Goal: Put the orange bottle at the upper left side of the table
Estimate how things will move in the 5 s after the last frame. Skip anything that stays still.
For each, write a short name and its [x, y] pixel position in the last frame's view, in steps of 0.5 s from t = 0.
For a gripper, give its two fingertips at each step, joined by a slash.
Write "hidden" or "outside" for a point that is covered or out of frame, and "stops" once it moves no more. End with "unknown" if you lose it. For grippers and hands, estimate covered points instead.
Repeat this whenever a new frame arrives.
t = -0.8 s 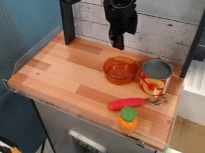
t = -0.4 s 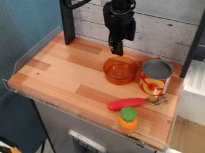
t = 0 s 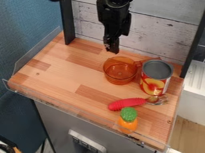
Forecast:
orange bottle with green cap: [128, 120] [128, 120] [128, 120] [128, 120] [130, 119] [132, 117] [124, 82] [110, 52] [96, 40] [85, 42] [84, 46]
black robot gripper: [111, 52]/[118, 43] [106, 79]/[114, 67] [110, 105]/[119, 90] [115, 124]/[127, 108] [121, 127]/[132, 112] [125, 123]/[135, 111] [117, 87]/[127, 78] [105, 57]/[112, 50] [93, 45]/[98, 39] [83, 46]/[87, 40] [82, 50]/[87, 44]

